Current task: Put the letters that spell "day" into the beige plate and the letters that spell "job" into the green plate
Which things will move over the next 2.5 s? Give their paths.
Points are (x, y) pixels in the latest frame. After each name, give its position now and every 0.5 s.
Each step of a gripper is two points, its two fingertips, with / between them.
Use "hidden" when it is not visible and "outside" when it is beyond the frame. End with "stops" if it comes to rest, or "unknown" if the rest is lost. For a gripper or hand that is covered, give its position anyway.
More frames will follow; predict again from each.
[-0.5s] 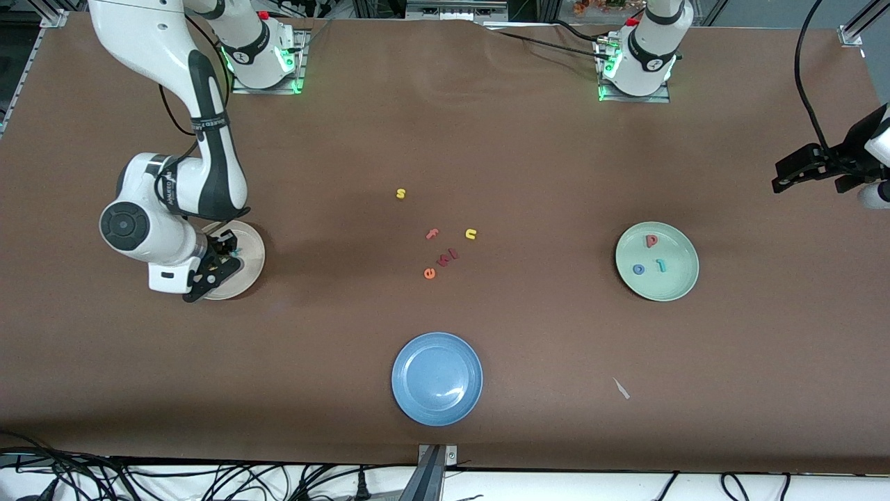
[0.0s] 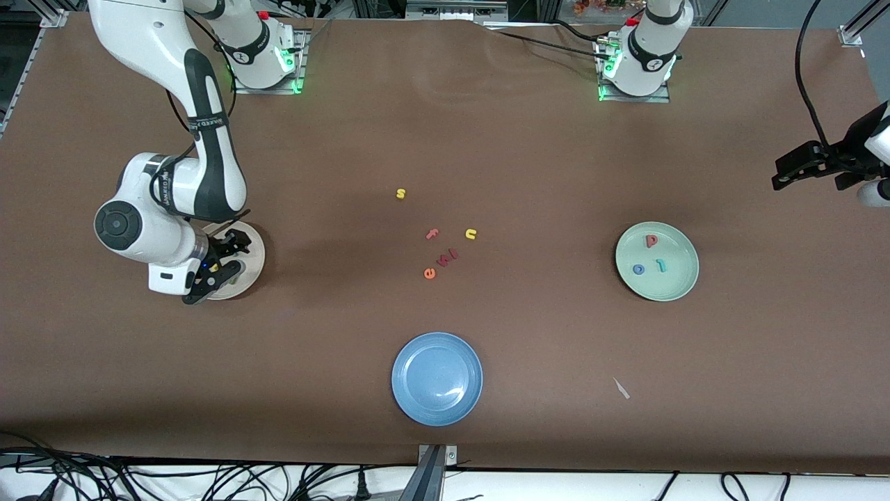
robot's right gripper: (211, 274)/(244, 251) (216, 271)/(252, 252) (224, 256)/(262, 244) (213, 221)/(257, 214) (155, 193)/(203, 182) (128, 190)/(179, 180)

